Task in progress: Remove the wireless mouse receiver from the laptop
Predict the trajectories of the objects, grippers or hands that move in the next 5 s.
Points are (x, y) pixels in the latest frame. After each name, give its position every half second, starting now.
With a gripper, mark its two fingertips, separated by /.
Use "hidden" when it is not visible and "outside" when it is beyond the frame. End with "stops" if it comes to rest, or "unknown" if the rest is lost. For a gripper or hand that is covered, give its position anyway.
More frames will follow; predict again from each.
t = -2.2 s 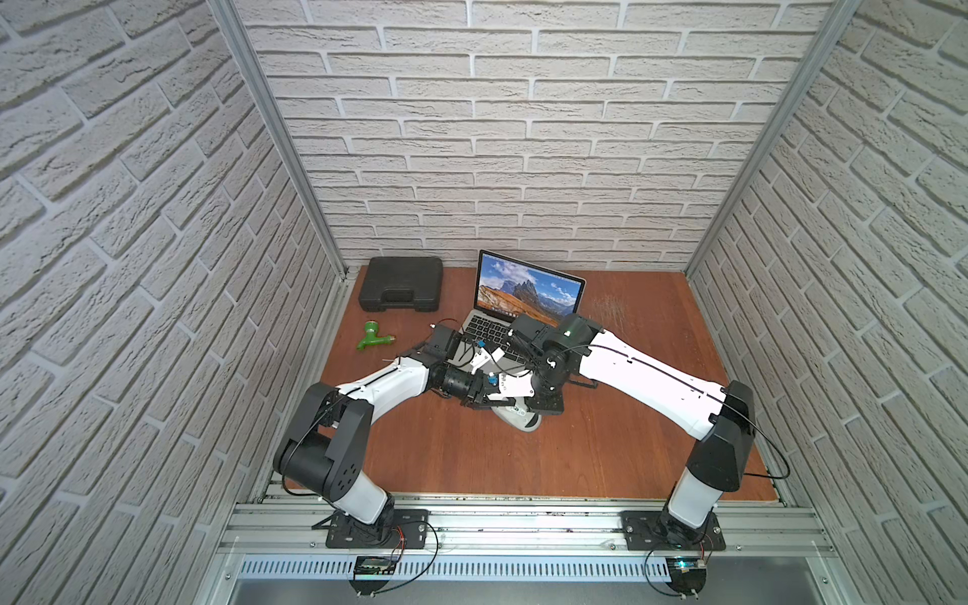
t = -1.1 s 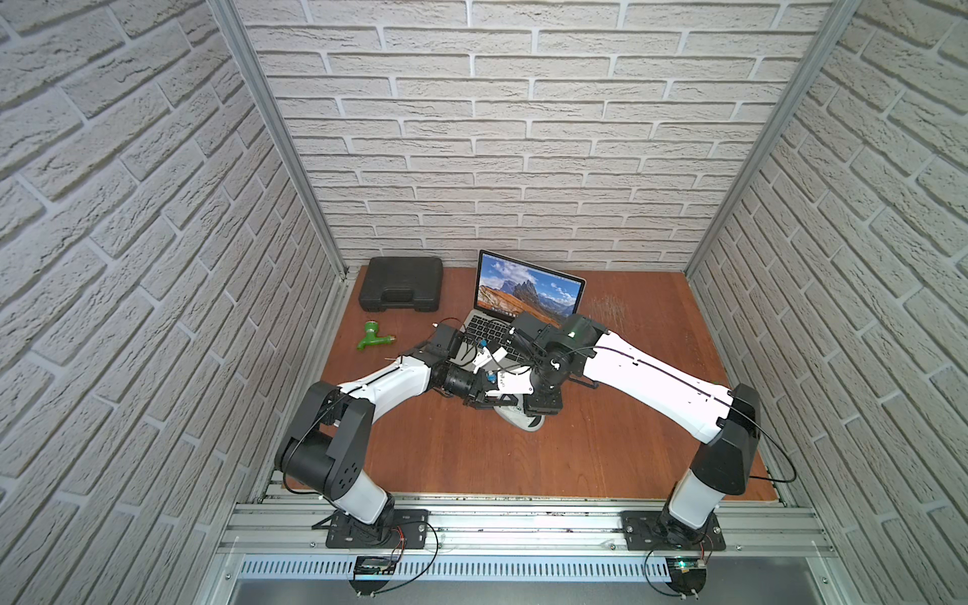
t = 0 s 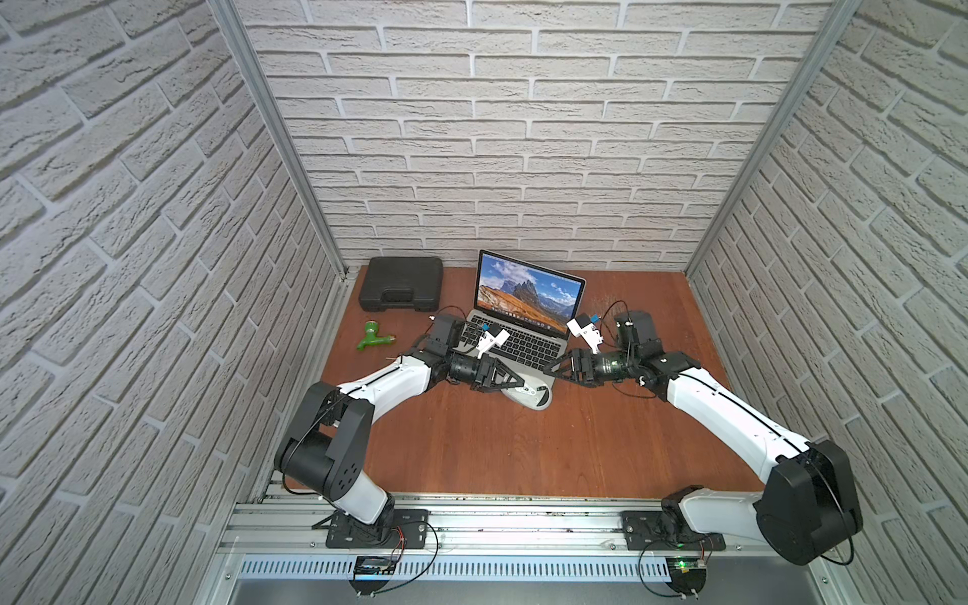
robot's right gripper: (544, 371)/(555, 376) (540, 383)/(549, 386) (537, 386)/(546, 388) (535, 386)/(546, 388) (567, 373)/(574, 353) (551, 399)/(550, 381) (550, 402)/(548, 386) (548, 398)/(548, 391) stops

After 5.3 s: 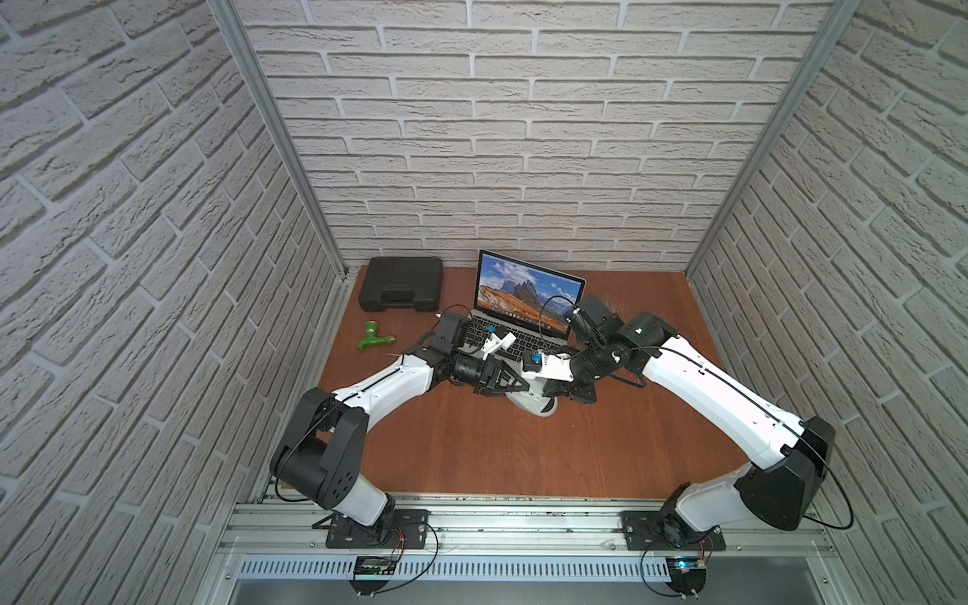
white wireless mouse: (532, 399) (532, 398) (532, 382) (532, 355) (534, 352) (534, 349) (534, 346) (534, 340) (531, 351) (528, 348) (525, 345)
robot's left gripper: (523, 392)/(528, 388) (523, 391)/(528, 387) (525, 381)/(528, 378) (526, 348)/(529, 346) (526, 347)/(529, 347) (523, 342)/(527, 344) (525, 340)/(528, 343) (525, 335)/(529, 339) (520, 343)/(525, 348) stops
robot's right gripper: (548, 394)/(548, 390) (550, 396)/(549, 382) (566, 357)/(581, 334) (559, 358)/(571, 362) (560, 363)/(576, 344) (566, 342)/(573, 367) (545, 339)/(544, 371) (549, 300)/(552, 331) (568, 320)/(582, 334) (562, 339)/(574, 355) (534, 331)/(535, 363)

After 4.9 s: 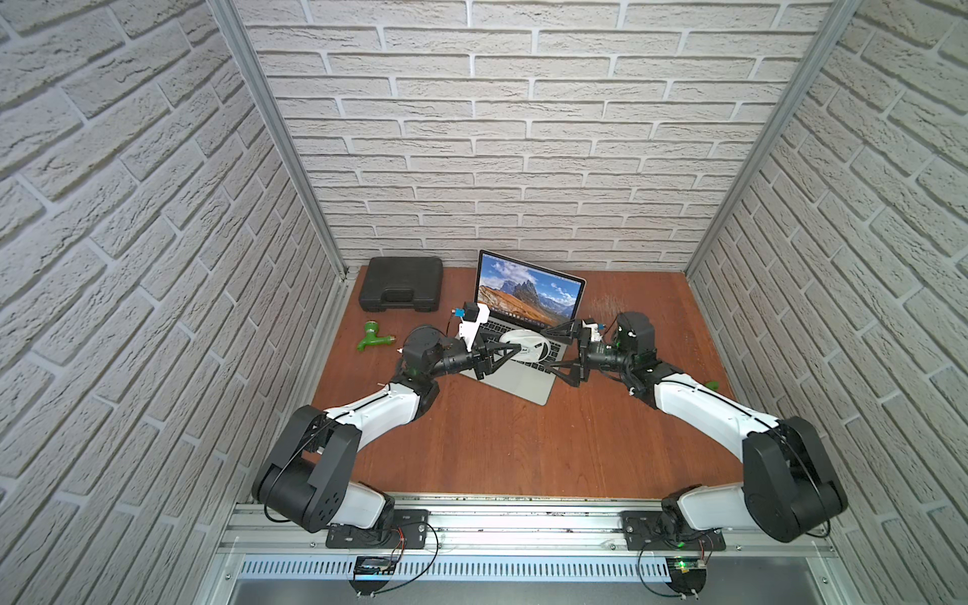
white wireless mouse: (525, 345) (525, 344) (525, 343) (526, 343) (534, 348) (570, 354) hidden hidden hidden hidden hidden
robot's left gripper: (515, 339)/(520, 348) (515, 336)/(520, 346) (515, 336)/(520, 345) (516, 335)/(521, 345) (509, 328)/(522, 348) (481, 319)/(502, 338) (464, 325)/(490, 339) (459, 328)/(488, 340) (458, 328)/(487, 340) (456, 329)/(487, 340) (467, 334)/(494, 346)
robot's right gripper: (541, 333)/(544, 365) (523, 321)/(517, 351) (519, 321)/(513, 349) (518, 325)/(513, 348) (522, 331)/(521, 352) (558, 337)/(572, 348) (594, 357)/(621, 358) (582, 360)/(606, 362) stops

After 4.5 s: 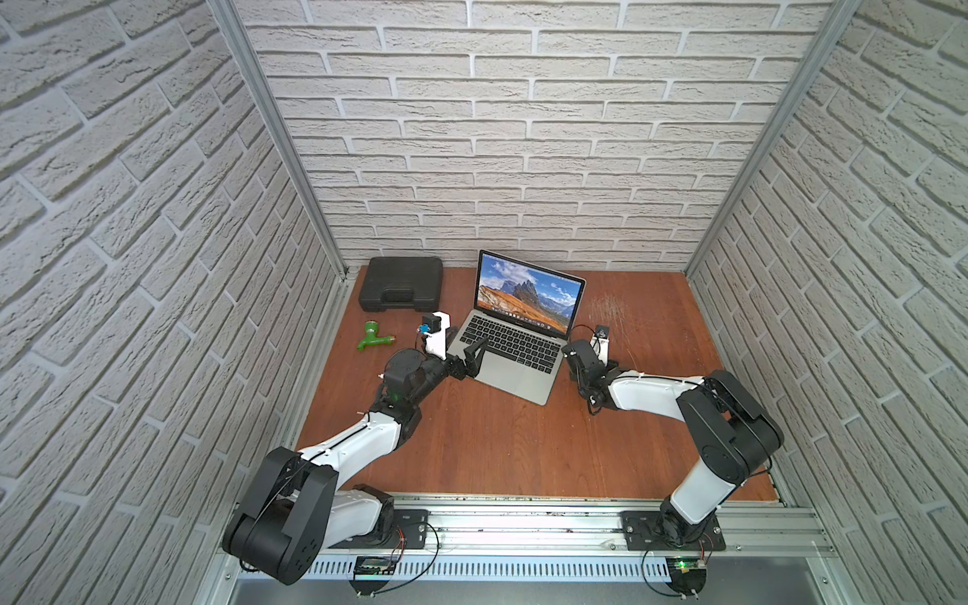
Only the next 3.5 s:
robot's left gripper: (456, 329)/(487, 340) (467, 334)/(494, 346) (487, 346)/(509, 362) (485, 340)/(510, 357) (479, 334)/(507, 350) (477, 336)/(505, 352) (465, 332)/(497, 347) (352, 349)/(392, 340)
robot's right gripper: (582, 358)/(606, 364) (580, 361)/(603, 366) (577, 365)/(601, 364) (579, 364)/(603, 365) (577, 360)/(601, 365) (572, 378)/(599, 382) (581, 379)/(609, 383) (642, 357)/(676, 364)

